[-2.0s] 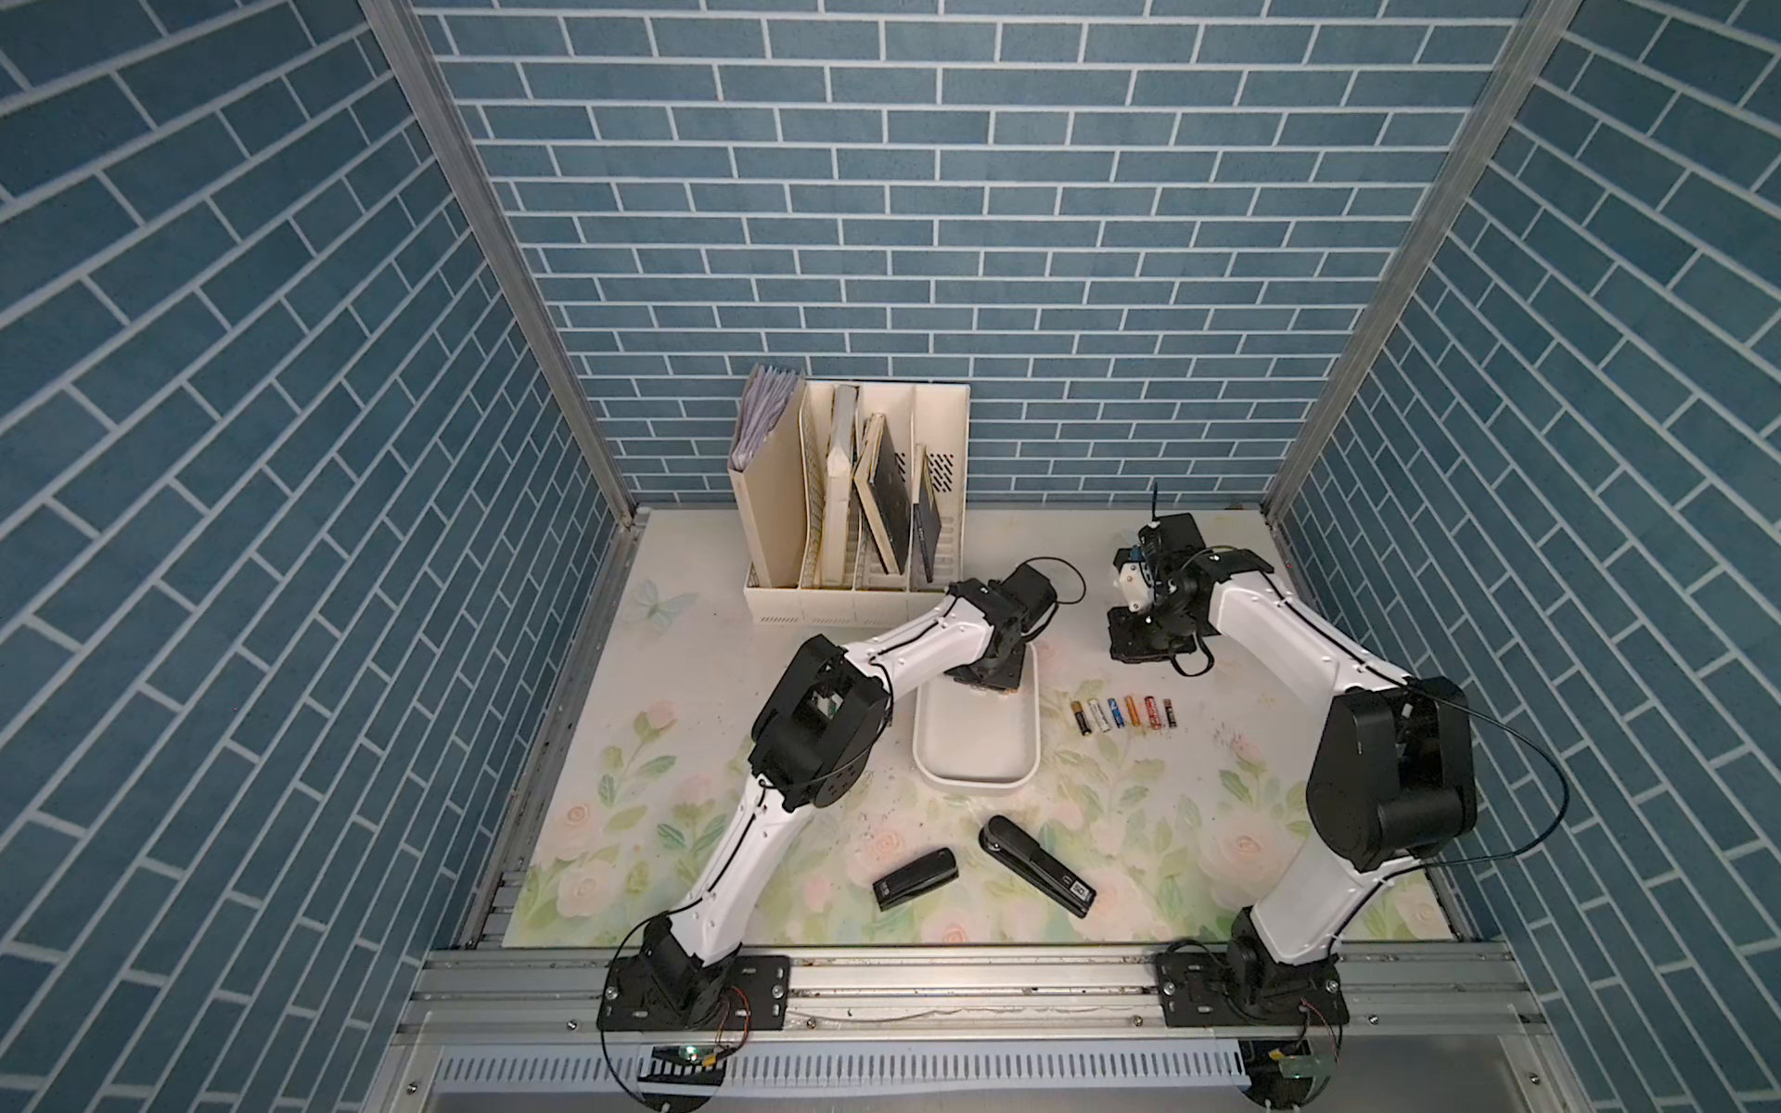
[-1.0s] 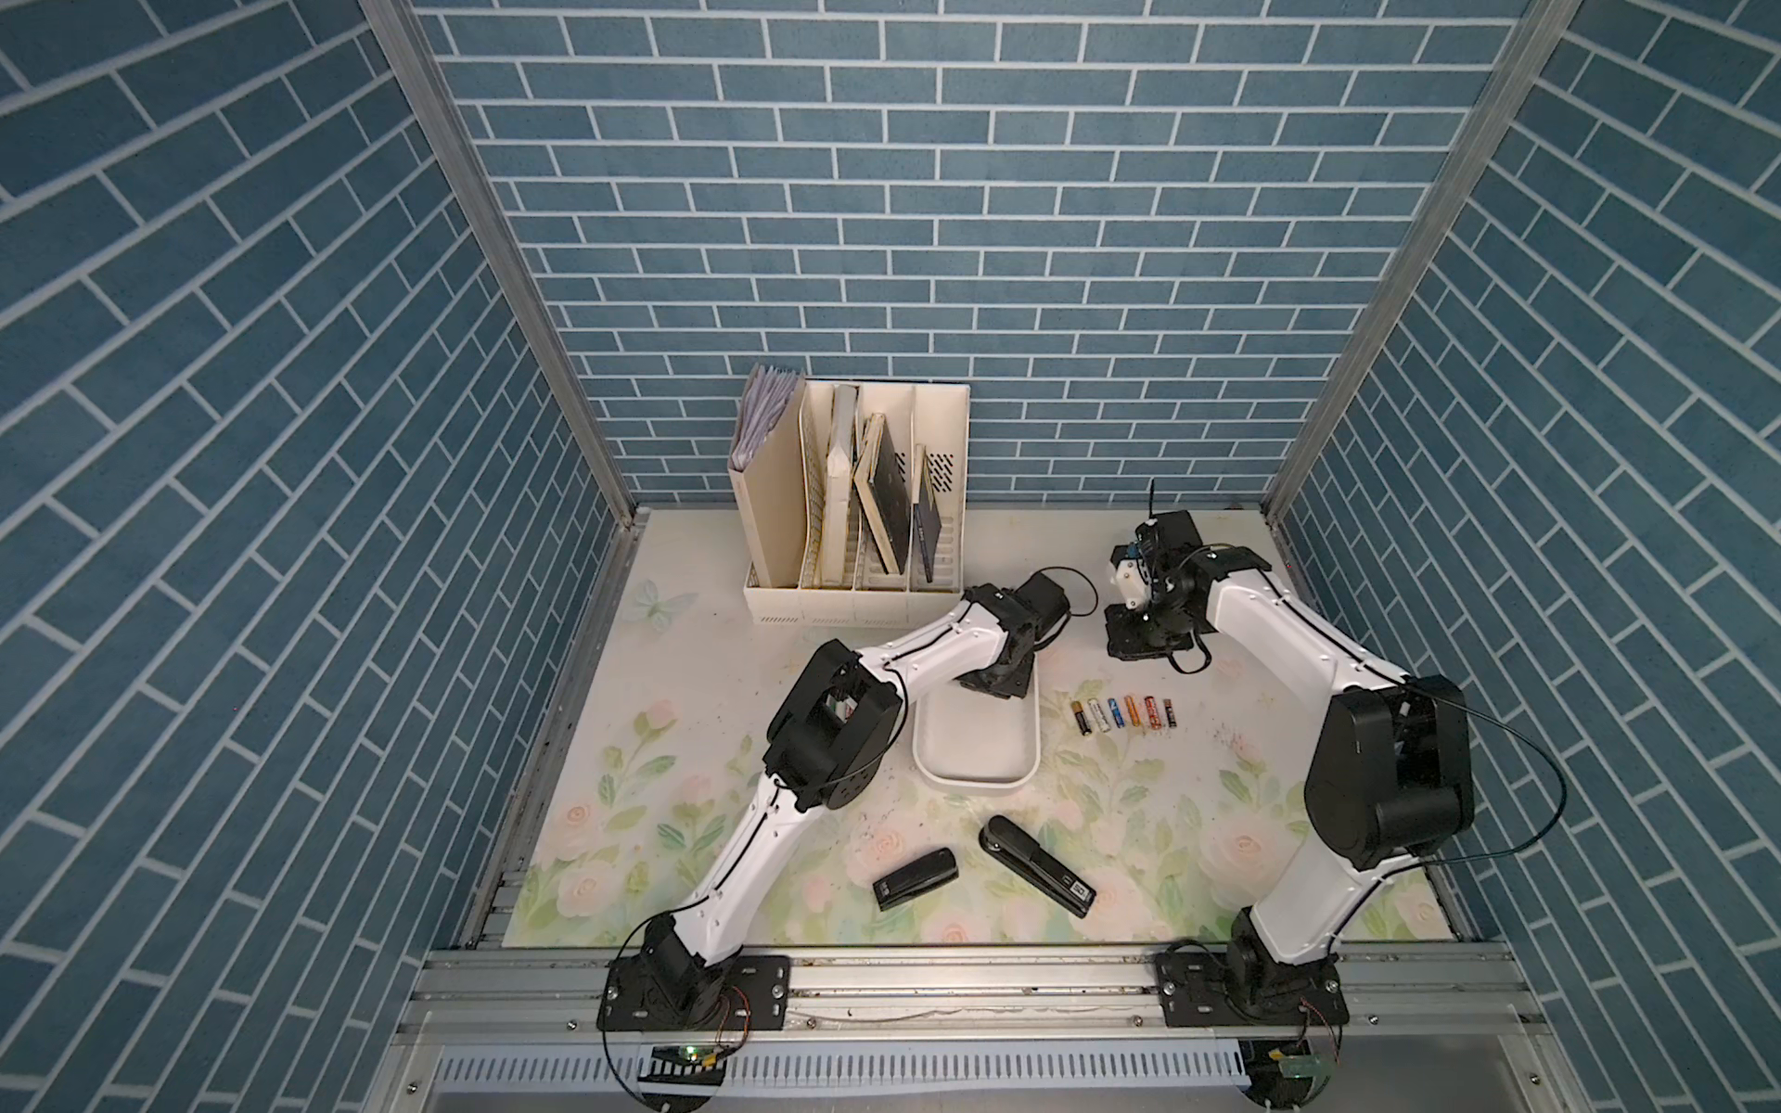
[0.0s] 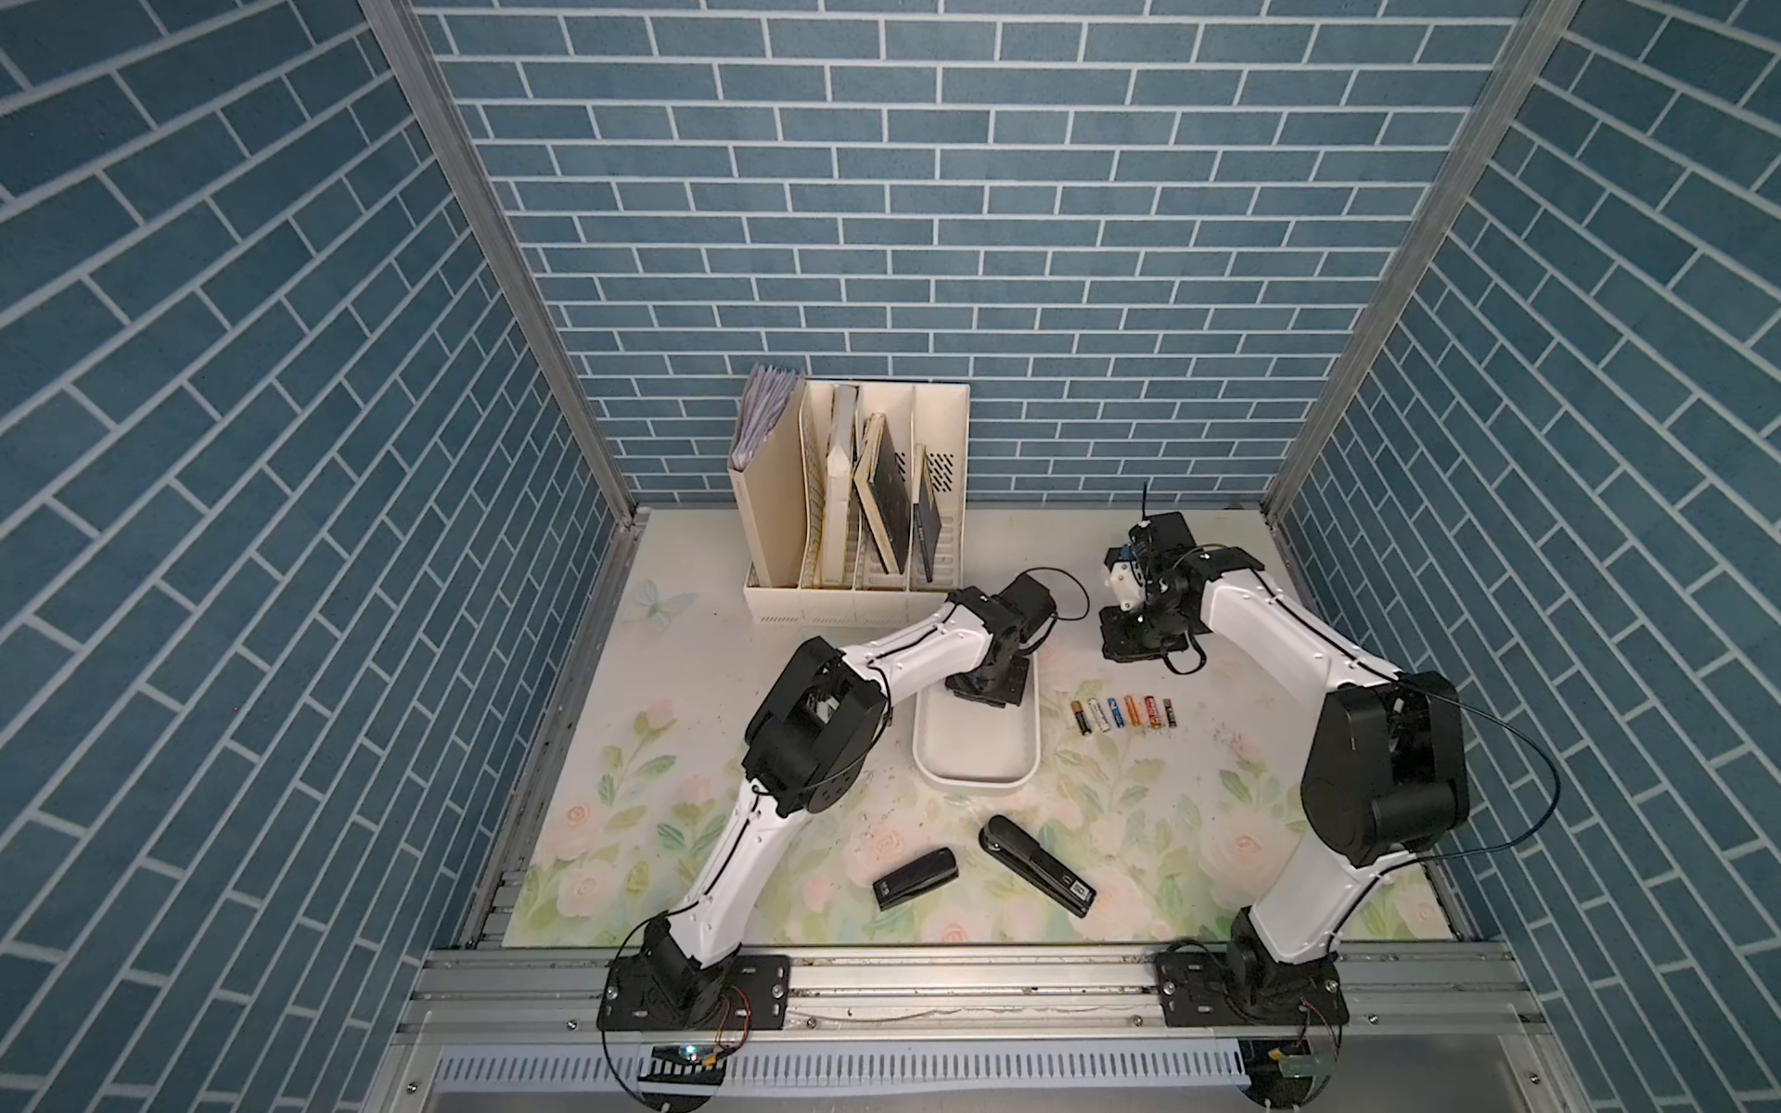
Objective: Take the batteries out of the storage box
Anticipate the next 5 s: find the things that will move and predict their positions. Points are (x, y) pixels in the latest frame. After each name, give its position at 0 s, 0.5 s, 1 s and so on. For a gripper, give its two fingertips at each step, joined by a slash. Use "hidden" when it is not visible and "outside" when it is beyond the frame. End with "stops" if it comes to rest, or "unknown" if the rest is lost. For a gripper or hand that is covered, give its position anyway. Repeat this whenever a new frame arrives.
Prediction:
robot's left gripper: (983, 694)/(994, 697) (950, 669)/(962, 671) (834, 665)/(846, 664) (781, 697)/(793, 695) (783, 710)/(795, 709) (784, 712)/(796, 712) (781, 718)/(798, 717) (780, 714)/(800, 713) (777, 677)/(801, 676) (783, 683)/(809, 680) (791, 690)/(817, 687)
robot's right gripper: (1104, 654)/(1115, 653) (1088, 649)/(1099, 648) (1082, 643)/(1092, 642) (1080, 643)/(1091, 642) (1079, 645)/(1090, 644) (1079, 646)/(1090, 645) (1079, 646)/(1090, 645) (1079, 646)/(1090, 645) (1043, 638)/(1054, 635) (981, 670)/(992, 666) (968, 665)/(985, 661)

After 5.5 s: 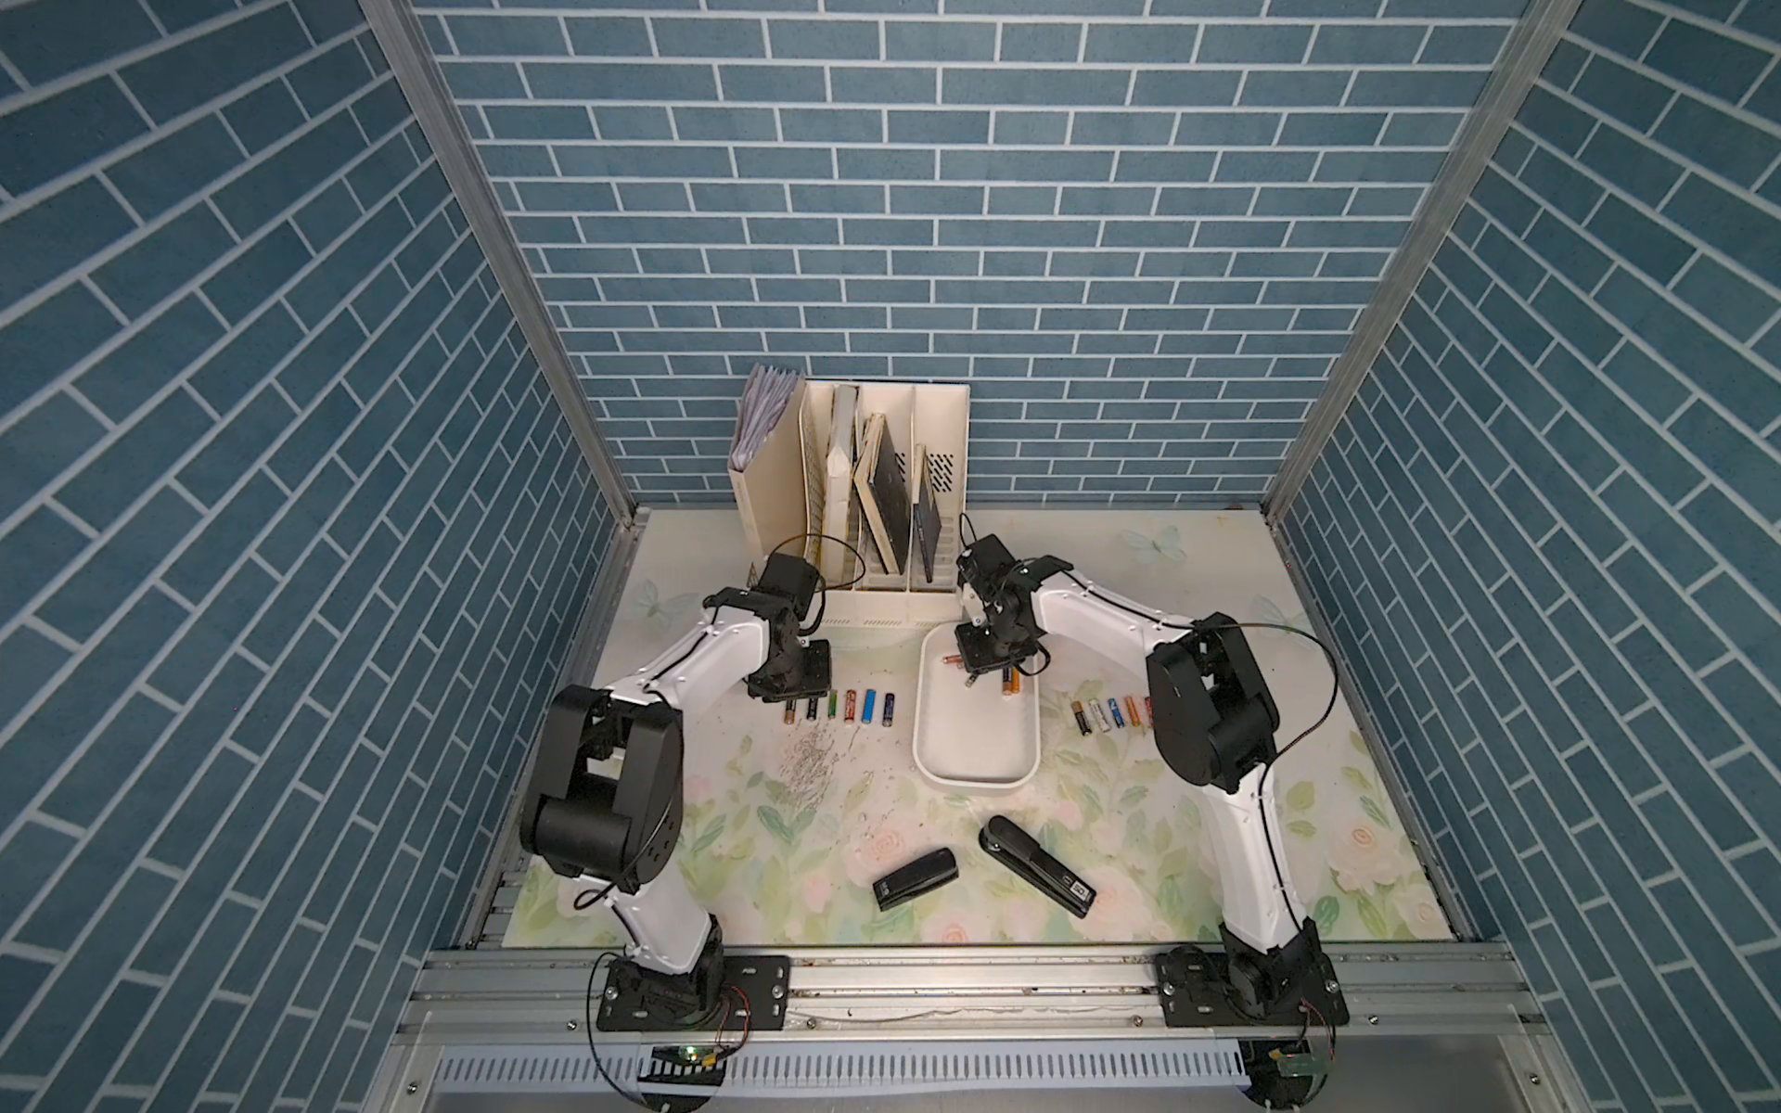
robot's right gripper: (966, 668)/(984, 664) (965, 670)/(982, 665) (966, 668)/(984, 662) (965, 673)/(986, 665) (965, 679)/(988, 671) (969, 681)/(980, 677) (972, 686)/(984, 682) (973, 687)/(977, 685) (966, 668)/(970, 667) (988, 644)/(994, 642) (1060, 668)/(1066, 667)

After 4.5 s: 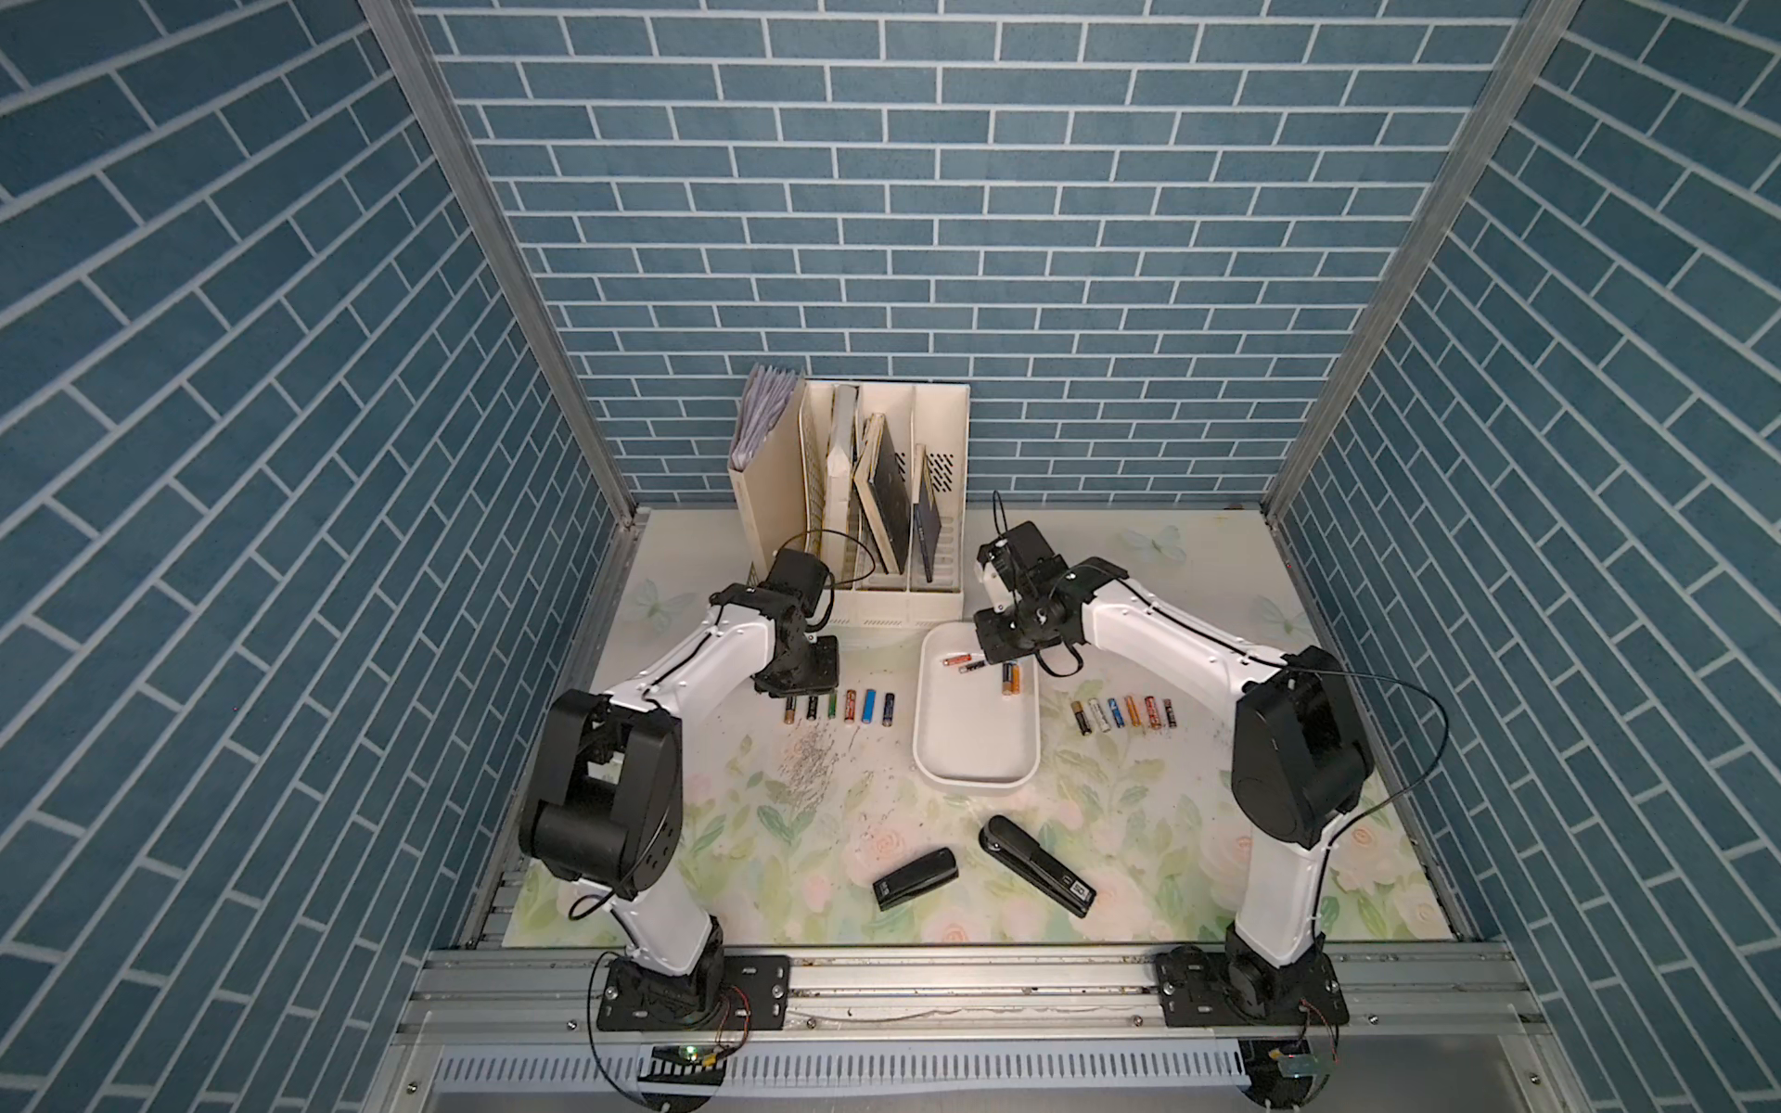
robot's left gripper: (803, 687)/(830, 685) (805, 683)/(831, 681) (811, 684)/(837, 683) (816, 685)/(842, 683) (816, 686)/(842, 684) (816, 684)/(842, 683) (822, 669)/(850, 668) (896, 648)/(927, 649) (964, 671)/(995, 673) (985, 667)/(1015, 669) (989, 677)/(1014, 679)
robot's right gripper: (988, 644)/(994, 642) (1060, 668)/(1066, 667) (1089, 745)/(1096, 745) (1088, 766)/(1095, 766) (1086, 770)/(1094, 770) (1084, 769)/(1095, 769) (1080, 757)/(1095, 757) (1075, 704)/(1091, 704) (1097, 684)/(1115, 686) stops

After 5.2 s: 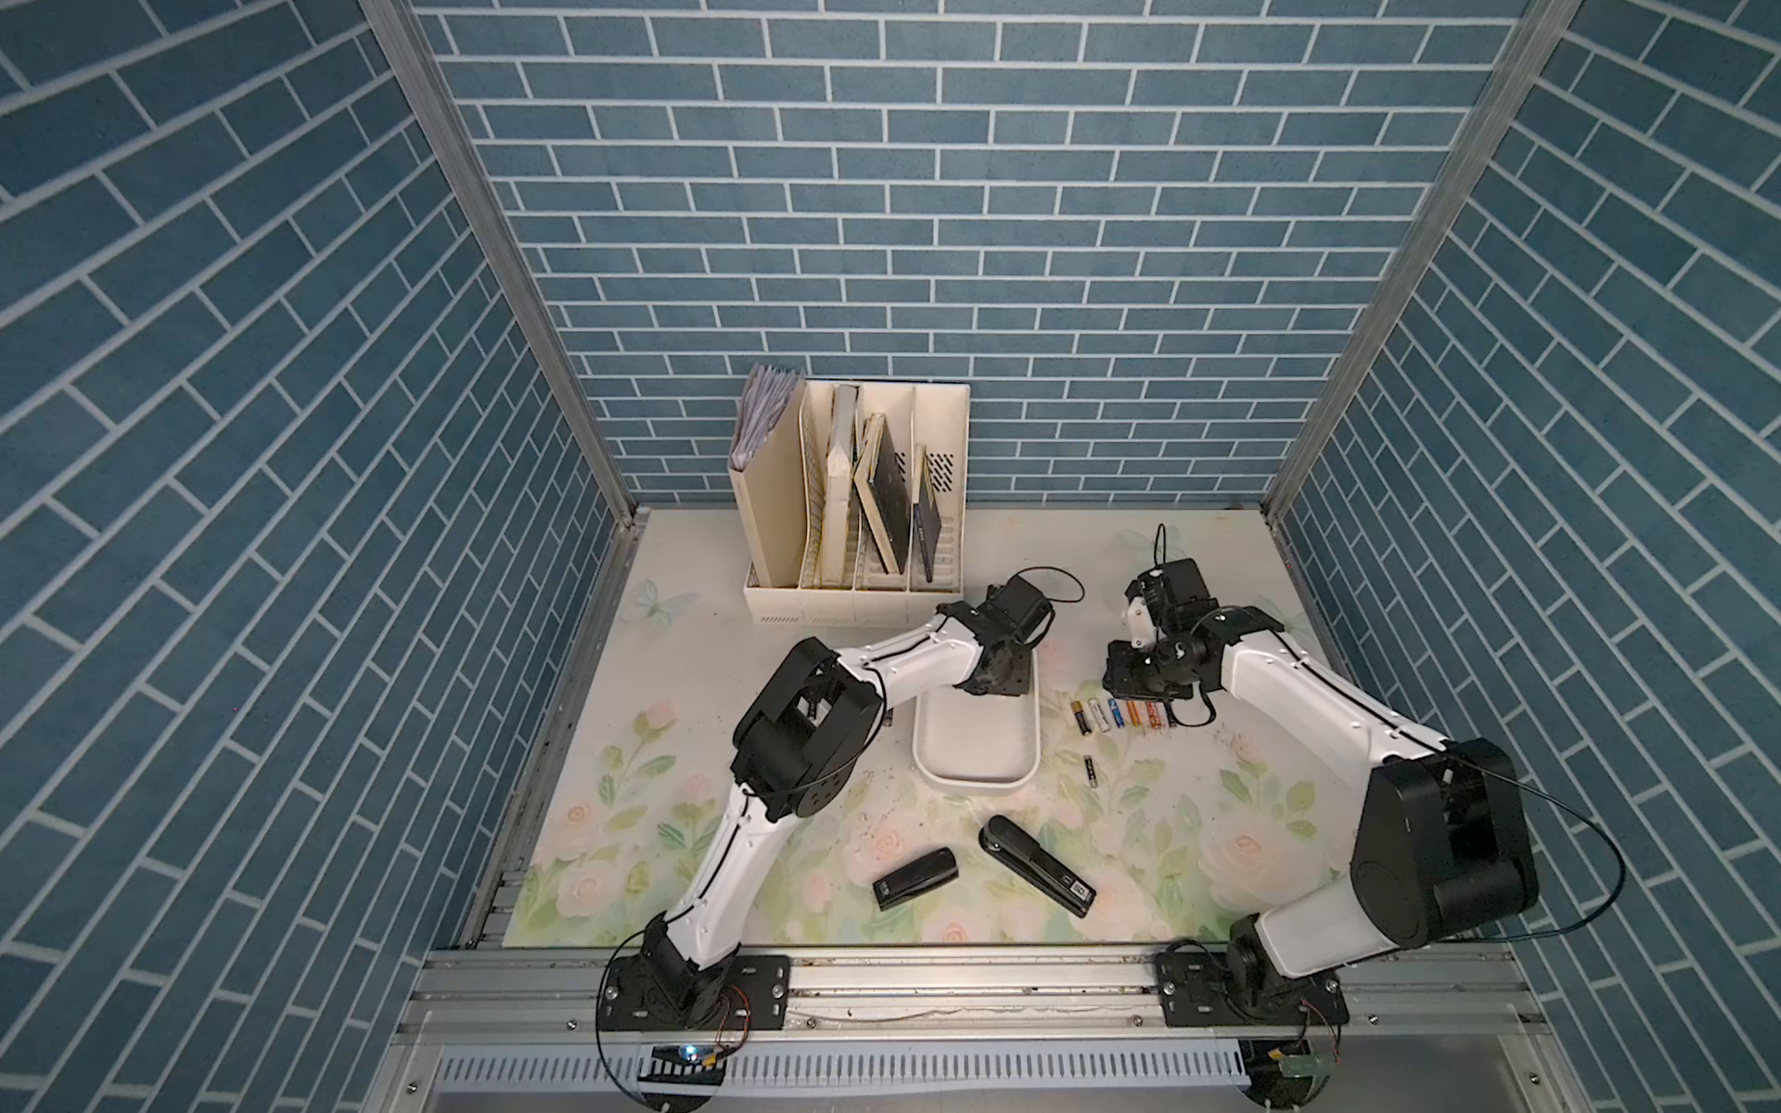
robot's left gripper: (990, 678)/(1011, 680) (989, 678)/(1006, 680) (989, 676)/(1003, 678) (998, 675)/(1011, 677) (992, 672)/(1010, 675) (992, 681)/(1005, 683) (992, 680)/(1004, 682) (992, 679)/(1002, 681) (982, 673)/(993, 674) (943, 675)/(954, 676) (891, 696)/(902, 696)

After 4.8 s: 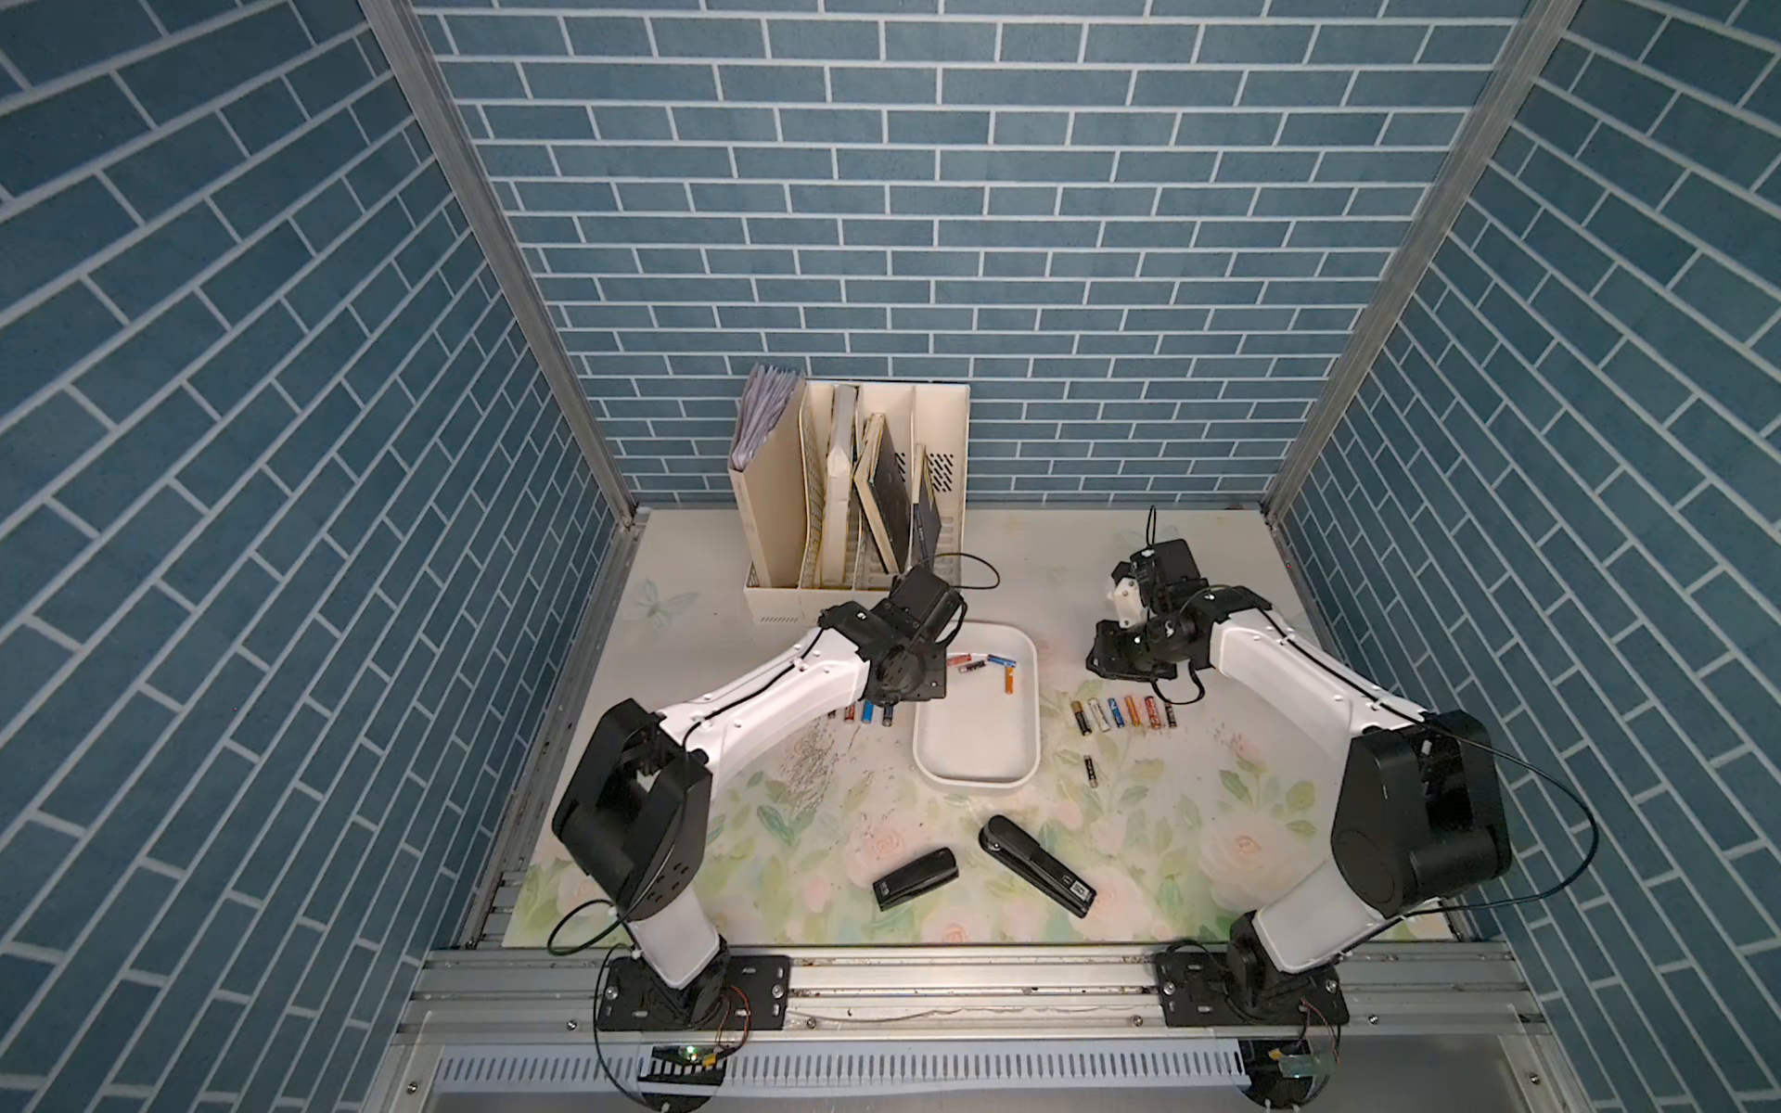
robot's left gripper: (910, 680)/(921, 680) (875, 729)/(886, 729) (879, 752)/(890, 751) (883, 762)/(895, 761) (881, 769)/(893, 768) (880, 771)/(897, 770) (878, 770)/(898, 769) (878, 761)/(900, 760) (870, 743)/(893, 741) stops
robot's right gripper: (1087, 664)/(1104, 666) (1087, 665)/(1104, 667) (1087, 665)/(1104, 667) (1088, 666)/(1105, 667) (1088, 666)/(1105, 667) (1088, 666)/(1105, 667) (1087, 666)/(1104, 667) (1053, 648)/(1071, 646) (1004, 649)/(1021, 645) (991, 669)/(1008, 663) (995, 685)/(1012, 679)

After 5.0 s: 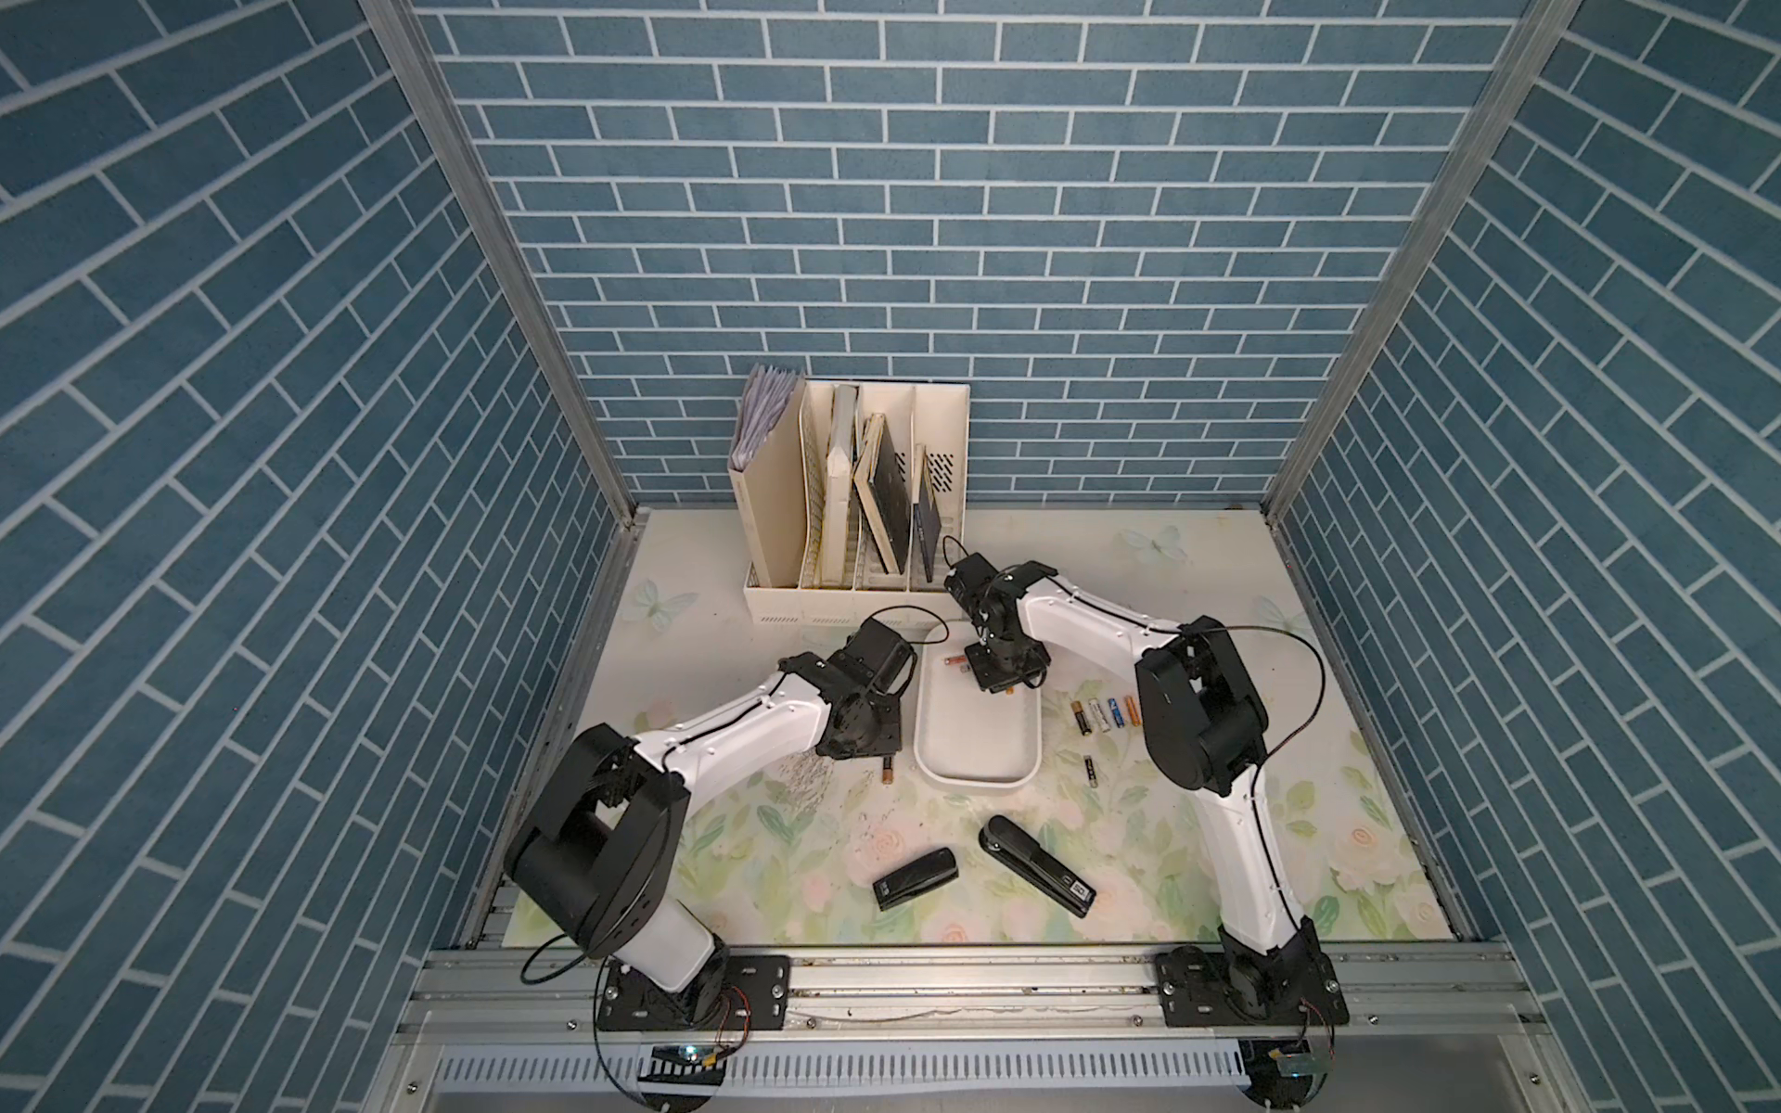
thin orange battery: (1007, 682) (996, 684) (991, 687) (987, 679) (982, 671) (1055, 668) (1108, 760) stops
robot's right gripper: (995, 685)/(1012, 679) (985, 689)/(996, 685) (980, 690)/(987, 688) (976, 690)/(982, 688) (975, 671)/(980, 669) (1043, 669)/(1049, 668) (1103, 761)/(1109, 761) stops

